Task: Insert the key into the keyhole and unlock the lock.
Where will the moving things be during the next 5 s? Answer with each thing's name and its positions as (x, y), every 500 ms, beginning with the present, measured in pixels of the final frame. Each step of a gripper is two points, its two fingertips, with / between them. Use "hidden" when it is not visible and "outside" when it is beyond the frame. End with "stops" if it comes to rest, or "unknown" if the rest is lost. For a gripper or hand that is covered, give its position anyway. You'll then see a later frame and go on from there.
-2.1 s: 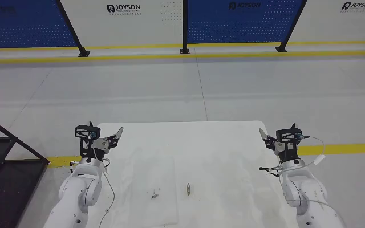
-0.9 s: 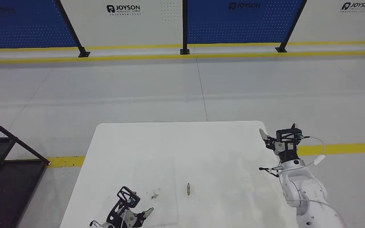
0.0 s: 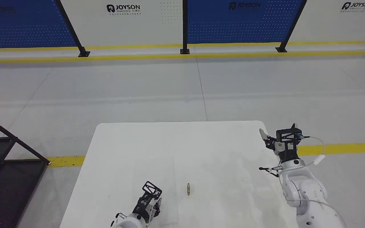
robot's left gripper: (151, 192)/(163, 201) (153, 191)/(161, 196) (156, 192)/(156, 193) (153, 190)/(153, 190) (146, 189)/(147, 190) (146, 185)/(146, 186) (144, 181)/(144, 181) stops
robot's right gripper: (259, 131)/(295, 127) (259, 131)/(295, 127) (259, 131)/(295, 127) (259, 131)/(295, 127) (259, 131)/(295, 127) (250, 137)/(285, 129) (202, 186)/(226, 161) (181, 207)/(201, 178) (180, 201)/(200, 177) (181, 197)/(193, 182) (187, 185)/(188, 184)

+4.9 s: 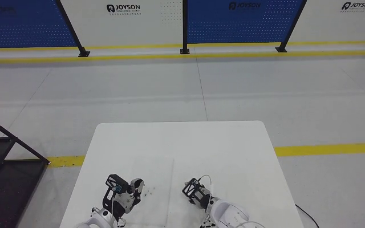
small silver key: (143, 184) (144, 181) (152, 188) (154, 179) (153, 175) (152, 173) (156, 173) (159, 173) (160, 172) (161, 171) (162, 170)
brass padlock: (188, 186) (184, 176) (183, 172) (182, 170) (179, 169) (176, 169) (175, 168) stops
robot's left gripper: (144, 181)/(144, 181) (144, 179)/(144, 179) (152, 184)/(153, 185) (154, 176)/(154, 176) (144, 171)/(144, 171) (145, 170)/(145, 170) (149, 171)/(149, 171) (154, 173)/(154, 173) (154, 170)/(154, 170) (154, 169)/(154, 169) (156, 168)/(156, 168)
robot's right gripper: (187, 187)/(188, 186) (181, 175)/(182, 175) (181, 171)/(181, 170) (178, 169)/(179, 168) (174, 170)/(174, 169) (173, 167)/(173, 166) stops

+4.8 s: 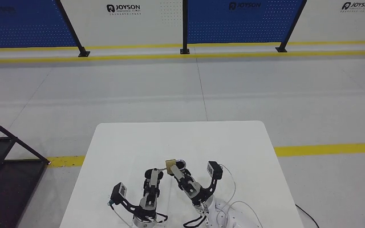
small silver key: (161, 170) (163, 170) (165, 170) (167, 173) (166, 174) (166, 176) (166, 177) (165, 179) (166, 181) stops
brass padlock: (175, 166) (173, 166) (173, 166) (175, 169) (174, 170) (174, 171) (173, 172) (172, 173) stops
robot's left gripper: (156, 169)/(156, 169) (158, 169)/(158, 169) (158, 166)/(160, 172) (153, 169)/(153, 182) (160, 171)/(160, 181) (163, 175)/(163, 178) (164, 179)/(164, 179) (163, 181)/(163, 181) (166, 182)/(166, 182) (165, 180)/(166, 187) (168, 180)/(168, 182)
robot's right gripper: (171, 165)/(171, 165) (170, 165)/(170, 165) (170, 165)/(170, 165) (172, 168)/(172, 168) (172, 170)/(172, 169) (171, 171)/(171, 171) (168, 173)/(168, 172) stops

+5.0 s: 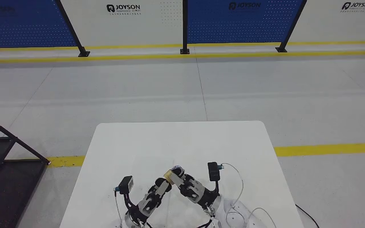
robot's left gripper: (168, 180)/(168, 182) (167, 179)/(167, 182) (167, 181)/(167, 181) (166, 181)/(166, 181) (167, 183)/(167, 183) (168, 182)/(168, 183) (167, 182)/(168, 182) (164, 176)/(170, 193) (168, 180)/(168, 187) (168, 180)/(168, 182) (168, 181)/(168, 181)

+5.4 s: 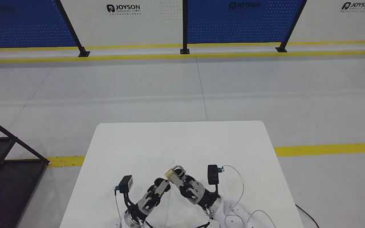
small silver key: (168, 181) (167, 180) (167, 181) (166, 182) (166, 181) (166, 182) (168, 181) (167, 180) (161, 184) (156, 188) (152, 190)
brass padlock: (173, 174) (173, 174) (173, 175) (173, 175) (173, 175) (174, 175) (175, 174) (173, 175) (167, 179) (162, 184) (158, 187)
robot's left gripper: (167, 180)/(167, 181) (166, 180)/(166, 180) (167, 181)/(167, 181) (166, 183)/(166, 183) (166, 183)/(166, 183) (166, 183)/(167, 184) (165, 185)/(165, 185) (134, 171)/(159, 196) (114, 170)/(136, 186) stops
robot's right gripper: (170, 176)/(171, 173) (170, 175)/(170, 175) (170, 175)/(171, 175) (170, 176)/(170, 175) (170, 176)/(170, 175) (170, 176)/(170, 175) (172, 174)/(172, 173) (172, 171)/(172, 171) (150, 191)/(150, 191) (142, 194)/(159, 185) (148, 194)/(173, 175)

